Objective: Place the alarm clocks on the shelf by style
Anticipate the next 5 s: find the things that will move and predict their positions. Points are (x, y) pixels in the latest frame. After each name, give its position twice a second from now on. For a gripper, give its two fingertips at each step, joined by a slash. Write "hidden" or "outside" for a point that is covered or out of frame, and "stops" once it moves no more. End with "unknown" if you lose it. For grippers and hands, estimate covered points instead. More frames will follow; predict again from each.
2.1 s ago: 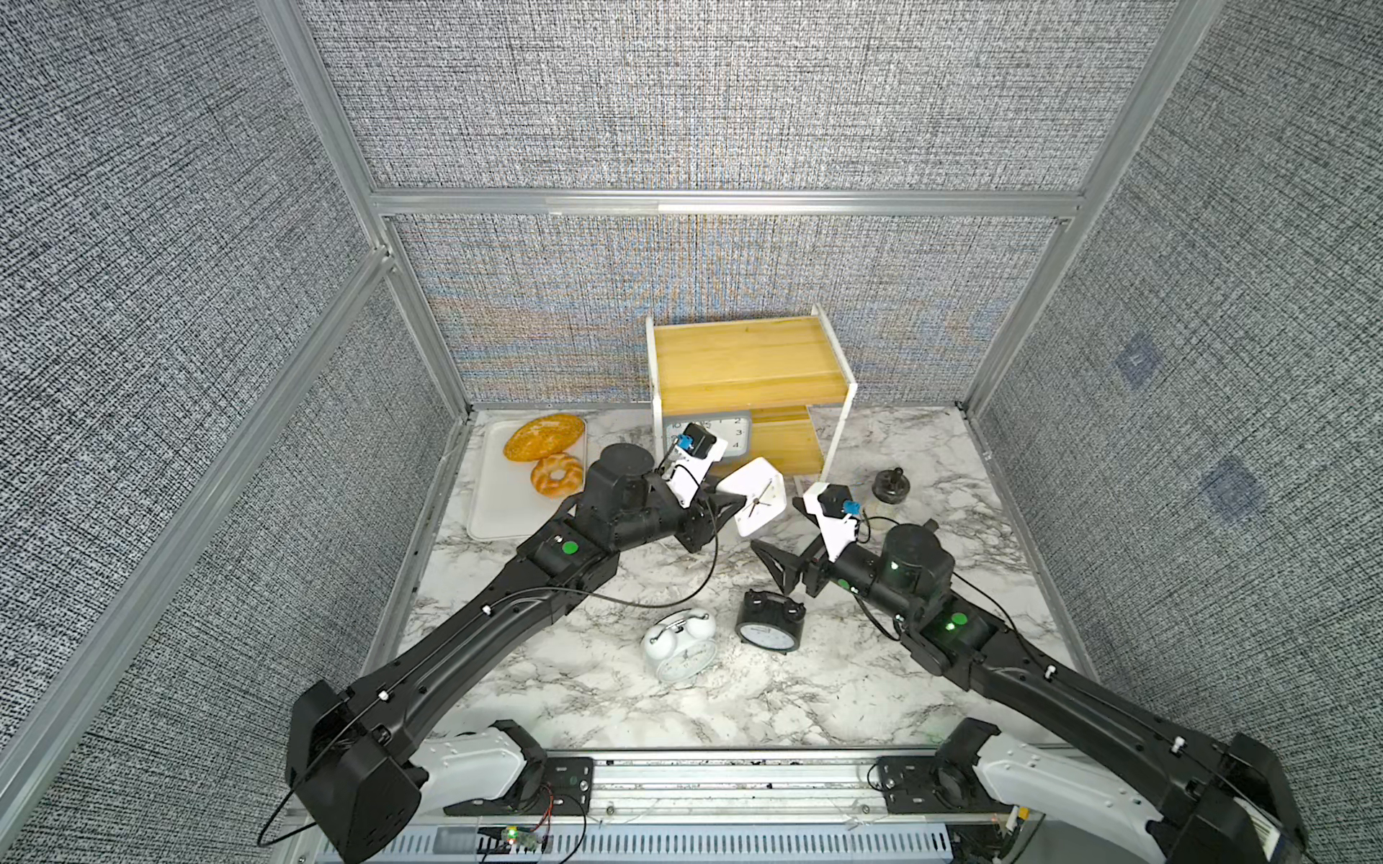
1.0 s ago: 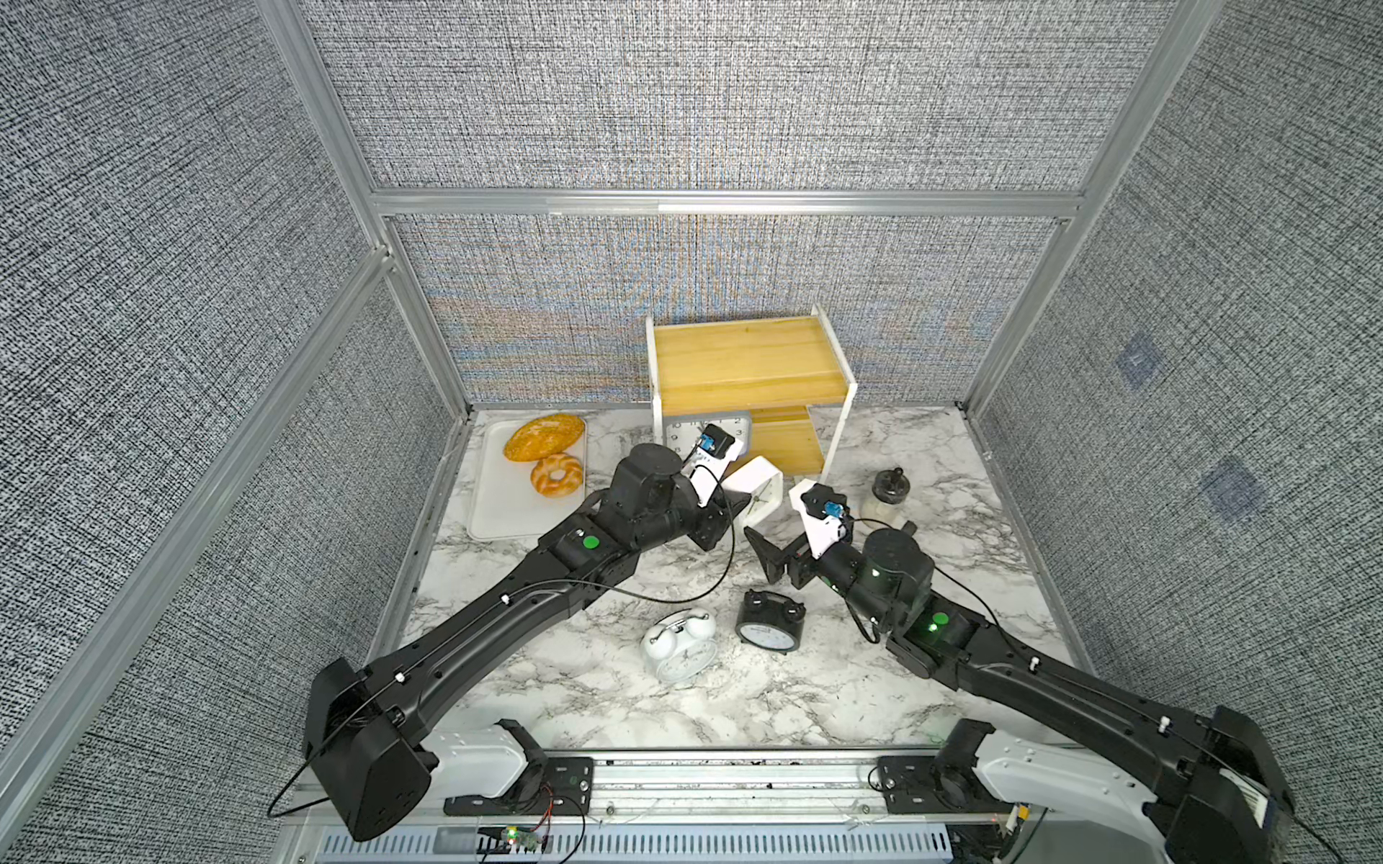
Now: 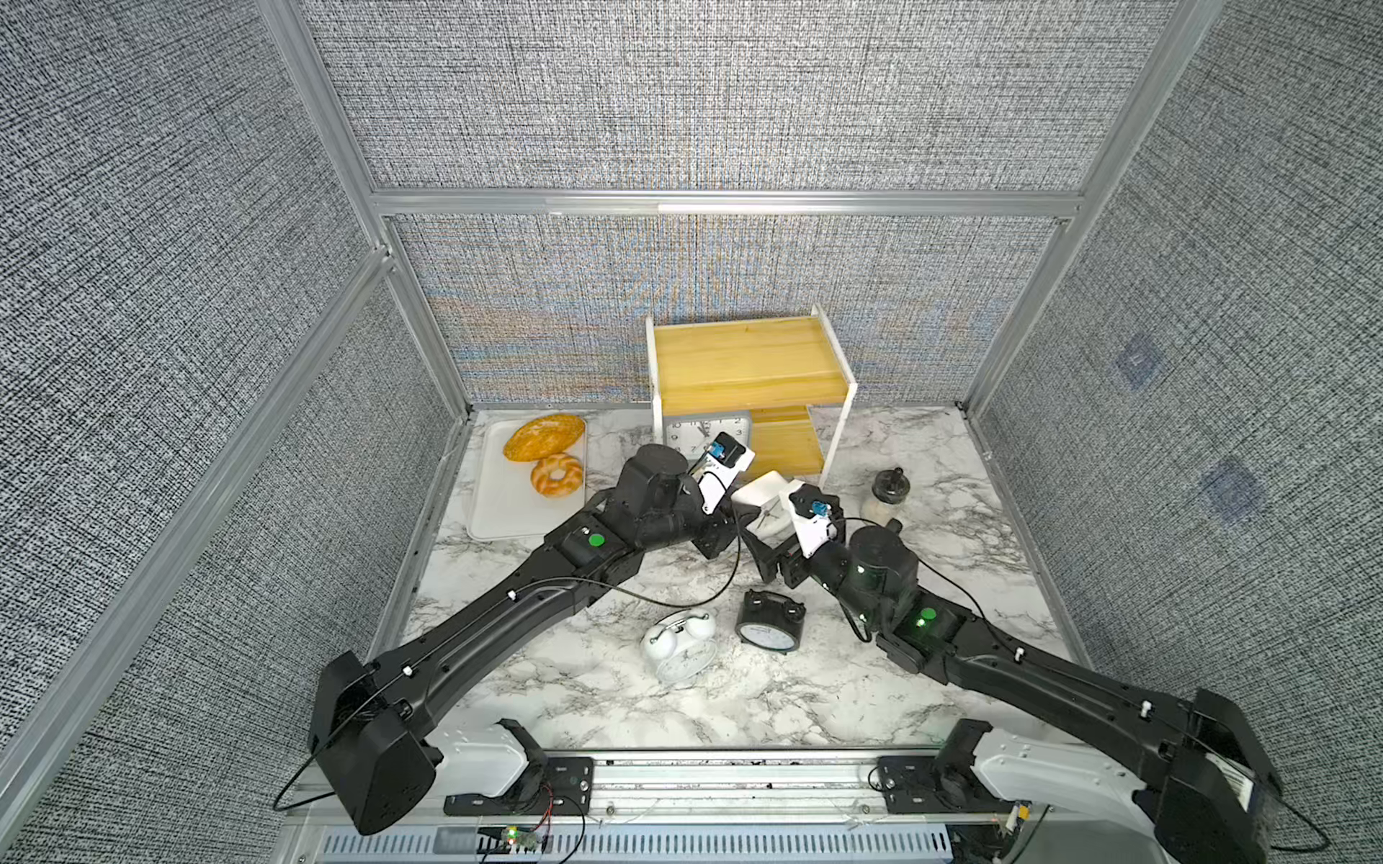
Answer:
white square alarm clock: (769, 508) (771, 505) (771, 505) (792, 491) (797, 462) (793, 446) (791, 441) stops
robot's left gripper: (739, 494)/(758, 512) (742, 492)/(760, 510) (742, 492)/(761, 509) (684, 469)/(727, 495) (621, 464)/(668, 475) (607, 466)/(653, 479) (605, 466)/(651, 482) stops
robot's right gripper: (743, 530)/(791, 494) (749, 524)/(786, 498) (750, 525)/(792, 496) (771, 510)/(817, 488) (775, 476)/(824, 463) (771, 456)/(819, 446) (768, 446)/(815, 439) stops

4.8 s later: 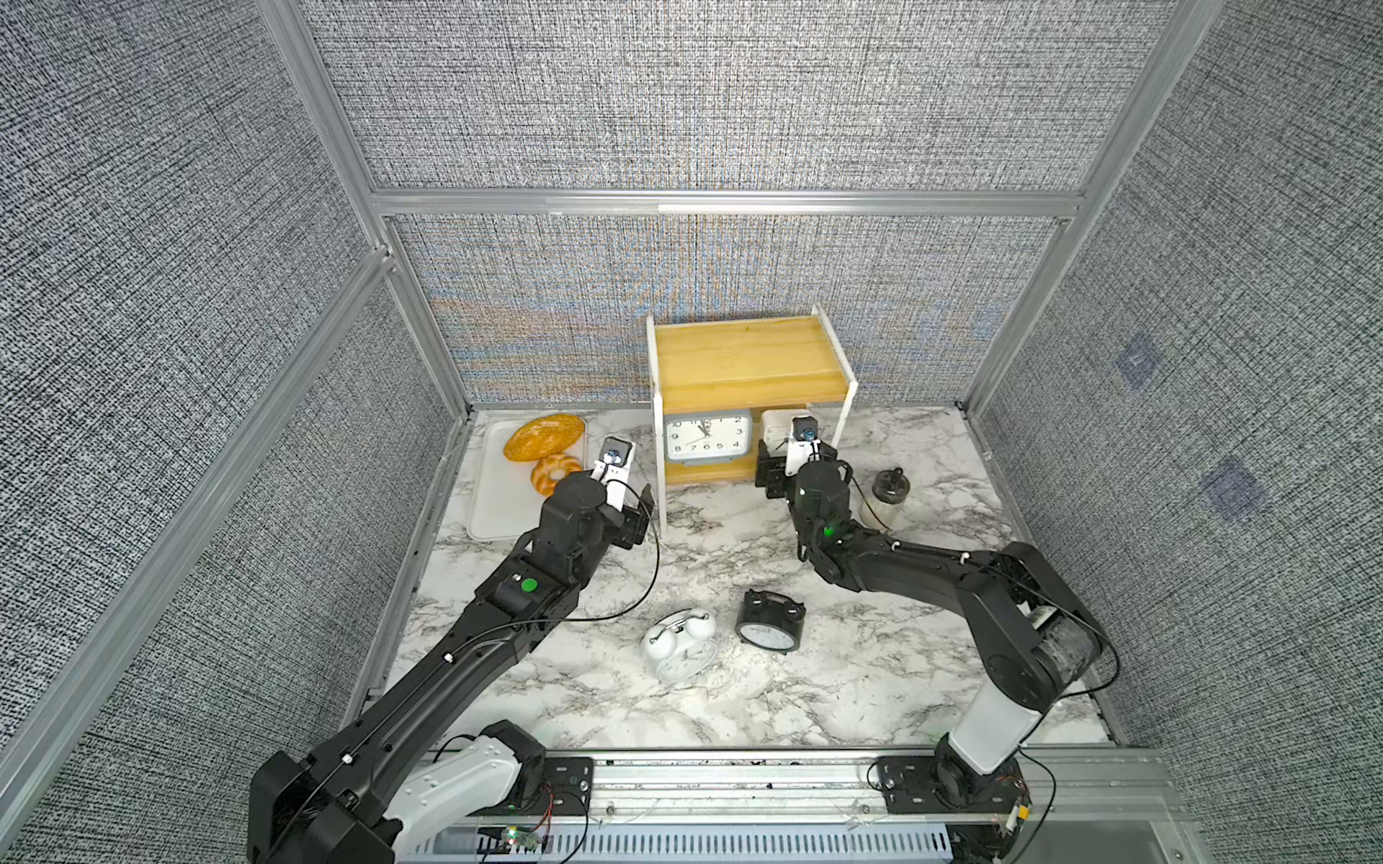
robot's left gripper: (600, 473)/(647, 489) (599, 472)/(646, 488) (599, 472)/(645, 488) (599, 473)/(646, 490) (600, 473)/(646, 489) (605, 481)/(650, 498) (594, 496)/(644, 515) (616, 523)/(659, 553) (666, 583)/(682, 619) (675, 600)/(688, 635) (672, 607)/(684, 635)
robot's right gripper: (762, 443)/(808, 439) (762, 443)/(808, 440) (759, 449)/(811, 444) (760, 455)/(814, 449) (769, 461)/(823, 456) (778, 487)/(834, 478) (817, 528)/(874, 516) (829, 542)/(884, 530) stops

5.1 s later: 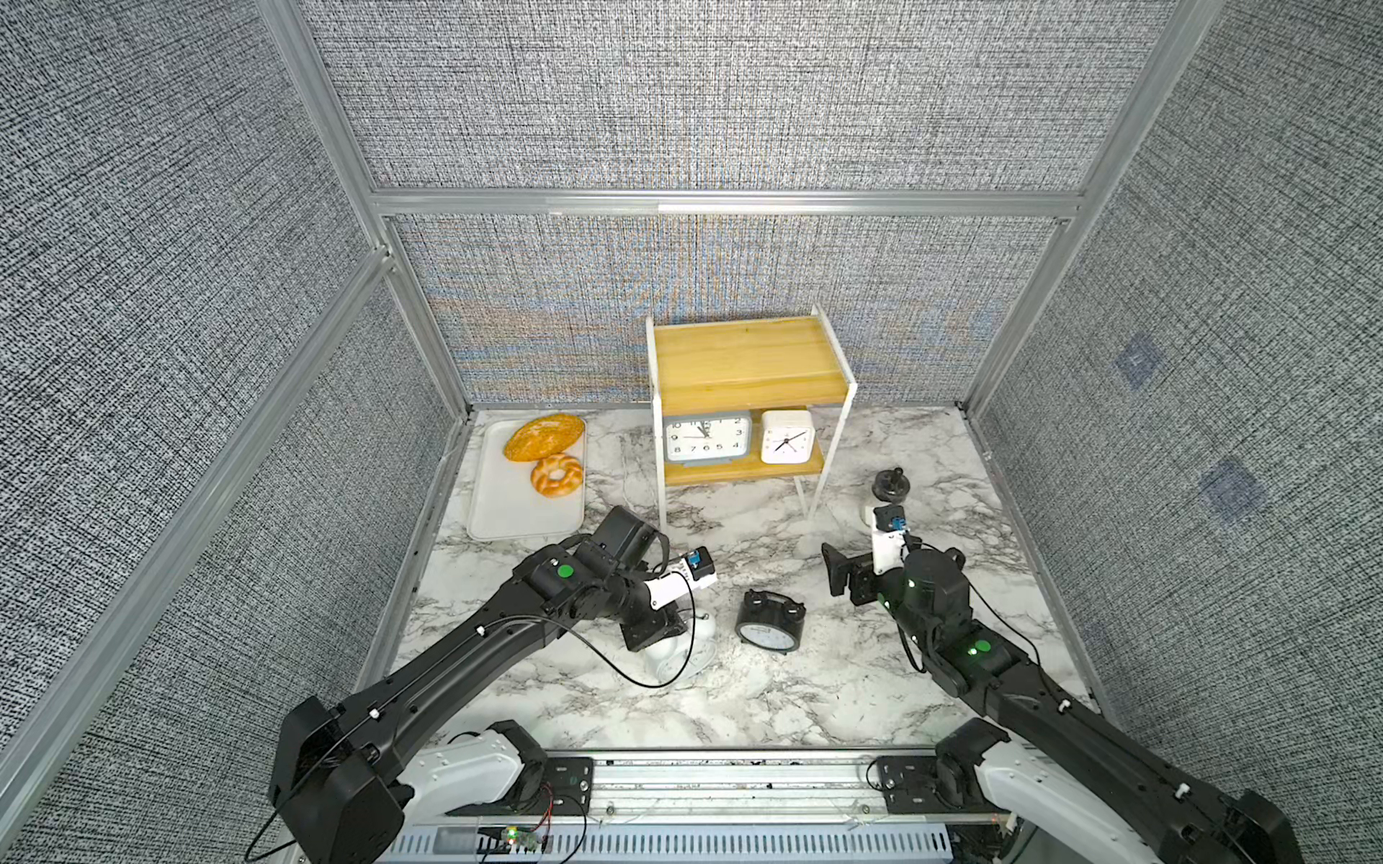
white twin-bell alarm clock: (681, 644) (681, 644) (685, 620) (696, 595) (702, 589) (705, 587) (705, 586) (705, 585) (705, 591) (705, 592) (741, 557)
robot's left gripper: (675, 610)/(684, 632) (678, 619)/(681, 627) (679, 597)/(680, 602) (689, 571)/(689, 575) (697, 565)/(698, 569) (700, 567)/(701, 571) (703, 564)/(703, 568) (702, 562)/(702, 567) (699, 559)/(699, 563) (699, 555)/(699, 560) (666, 479)/(698, 538)
robot's right gripper: (824, 546)/(878, 533) (824, 546)/(877, 533) (800, 544)/(846, 515) (748, 586)/(756, 525) (736, 605)/(733, 546) (726, 596)/(726, 547) (721, 593)/(721, 550) (721, 590)/(722, 549) (719, 585)/(719, 555) (719, 583)/(720, 552) (754, 550)/(762, 523)

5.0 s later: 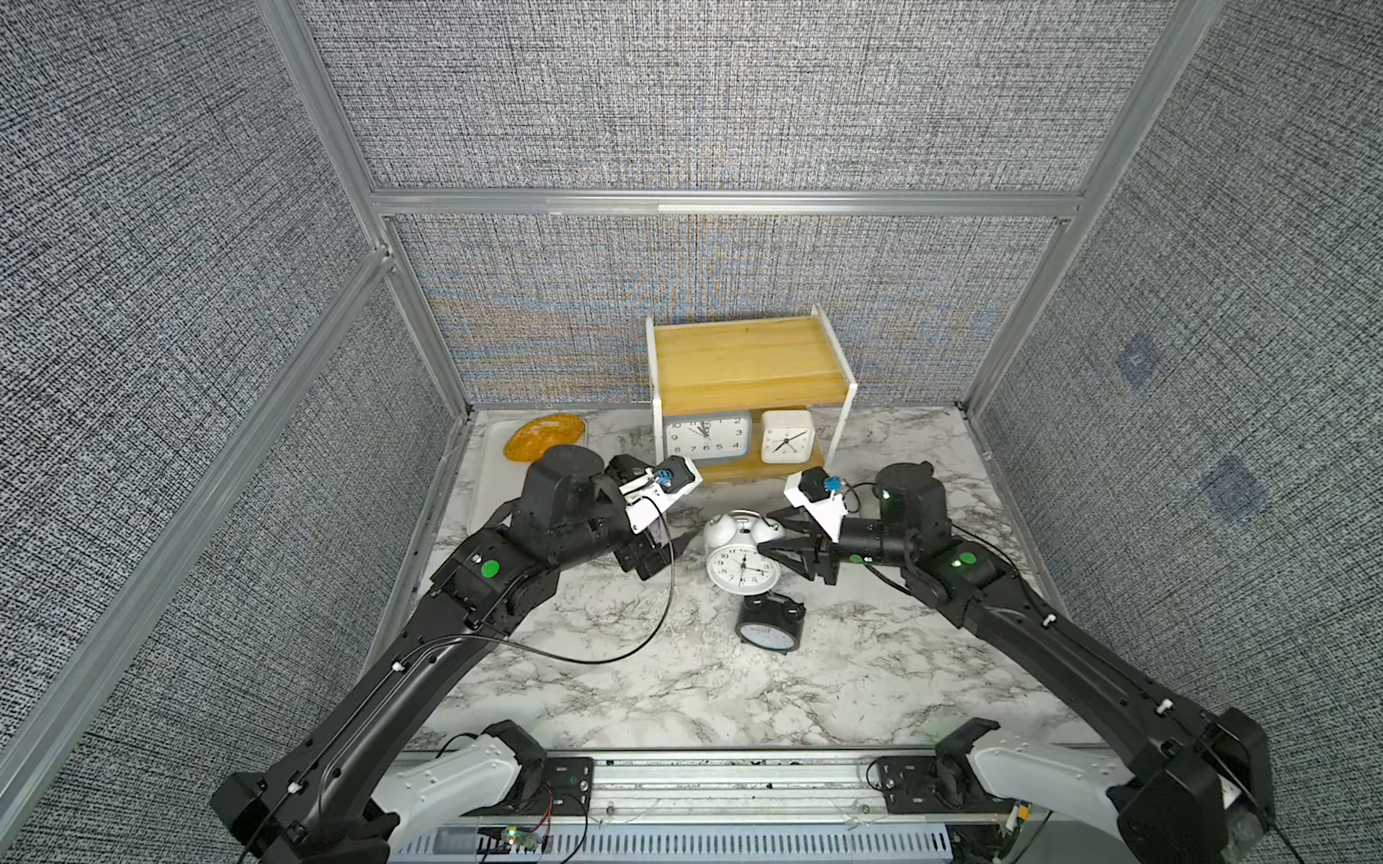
white twin-bell alarm clock: (743, 555) (774, 513) (785, 459) (797, 375) (798, 326) (786, 317) (784, 321) (781, 326) stops
robot's left gripper: (661, 474)/(695, 532) (619, 442)/(666, 467) (629, 432)/(668, 449) (639, 431)/(672, 446) (643, 430)/(671, 445) (644, 430)/(668, 443) (643, 429)/(667, 442) (638, 428)/(660, 440) stops
robot's right gripper: (758, 547)/(766, 520) (794, 505)/(806, 479) (809, 455)/(822, 427) (819, 360)/(840, 338) (812, 310)/(838, 293) (792, 306)/(816, 288) (787, 316)/(809, 297) stops

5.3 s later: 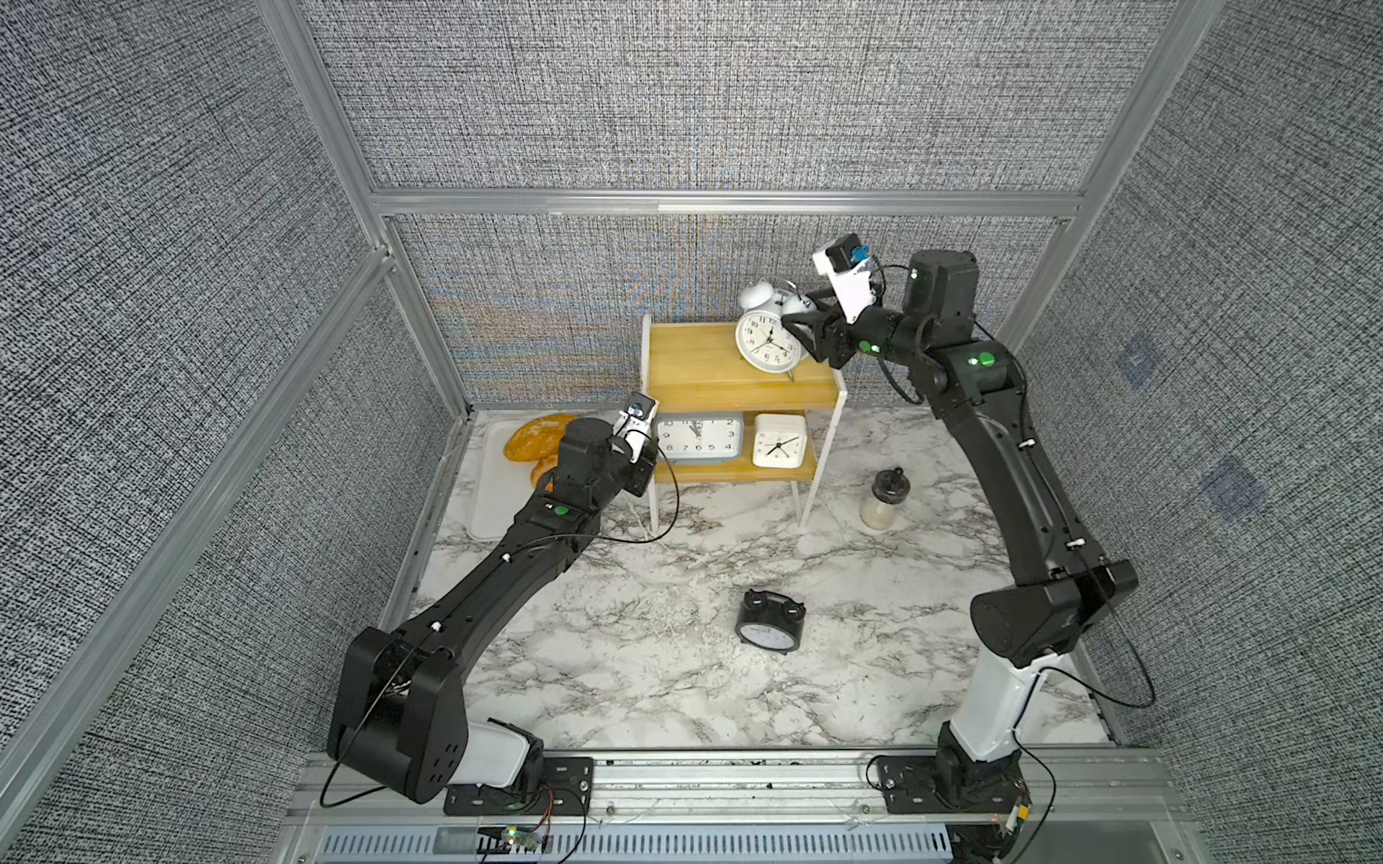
robot's left gripper: (632, 430)/(655, 442) (632, 430)/(655, 442) (632, 430)/(654, 442) (632, 430)/(655, 442) (632, 430)/(654, 442) (632, 430)/(655, 442) (632, 429)/(654, 442) (627, 428)/(654, 443) (607, 442)/(649, 473) (625, 497)/(660, 533) (724, 548)/(732, 584)
robot's right gripper: (785, 319)/(809, 298) (786, 321)/(812, 298) (789, 326)/(831, 292) (792, 349)/(834, 317) (797, 349)/(841, 319) (807, 350)/(854, 321) (815, 348)/(864, 321) (815, 360)/(863, 330) (837, 409)/(888, 379) (858, 509)/(910, 495) (857, 539)/(906, 535)

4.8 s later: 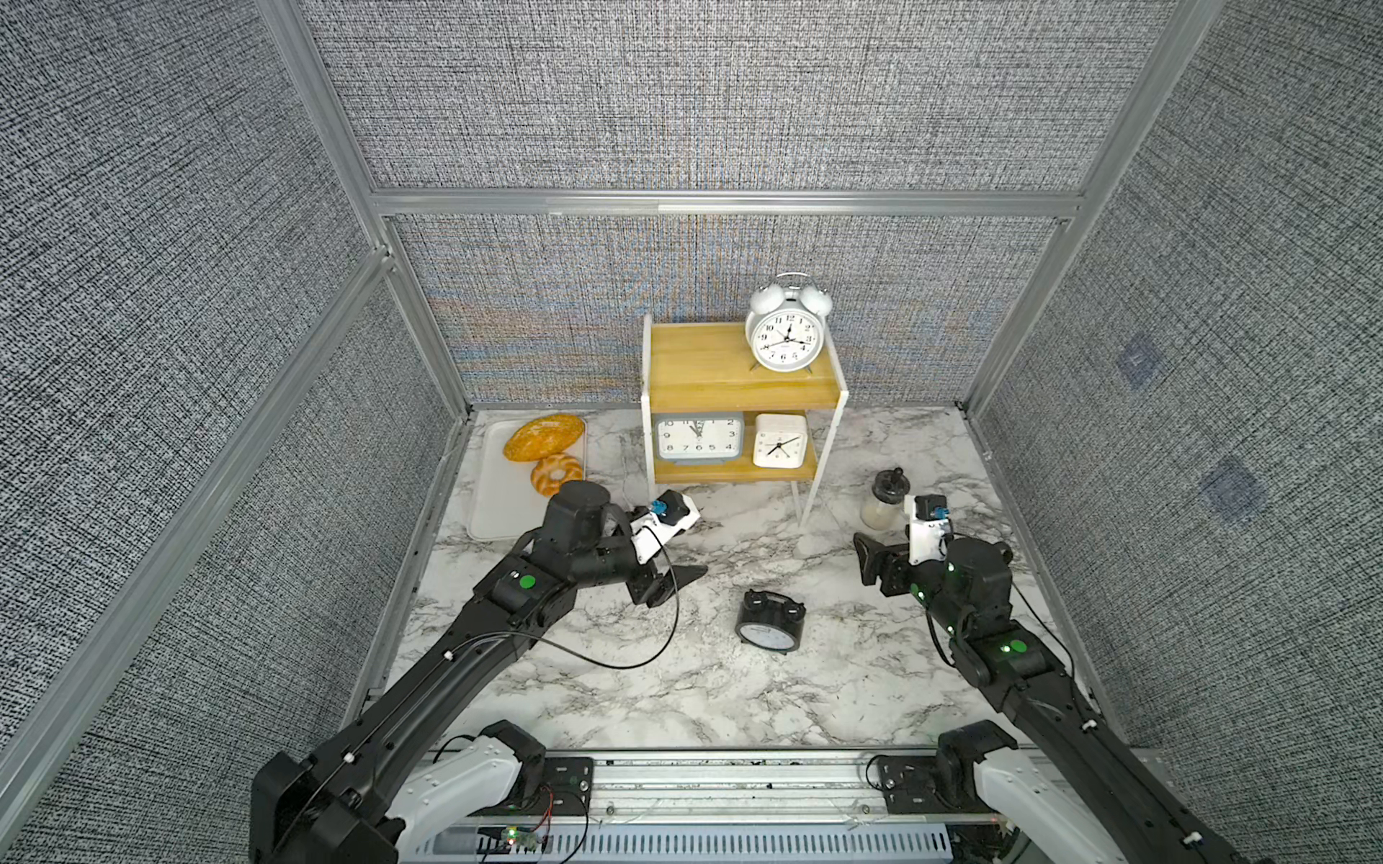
black twin-bell alarm clock: (771, 620) (771, 620) (771, 620) (771, 620) (771, 620) (768, 604) (748, 562) (716, 514) (702, 501) (689, 495) (685, 484)
robot's left gripper: (684, 530)/(704, 570) (757, 555)/(755, 587) (775, 581)/(771, 604) (777, 590)/(774, 610) (774, 597)/(773, 600) (776, 578)/(775, 583) (742, 546)/(743, 550) (700, 487)/(703, 492) (682, 480)/(685, 484) (668, 476)/(672, 480) (663, 467)/(667, 471)
robot's right gripper: (855, 536)/(904, 529) (859, 540)/(908, 538) (860, 539)/(910, 538) (863, 537)/(913, 537) (862, 538)/(912, 537) (861, 540)/(911, 540) (842, 523)/(885, 513) (827, 454)/(861, 442) (824, 423)/(850, 412) (820, 420)/(835, 414) (823, 424)/(831, 421)

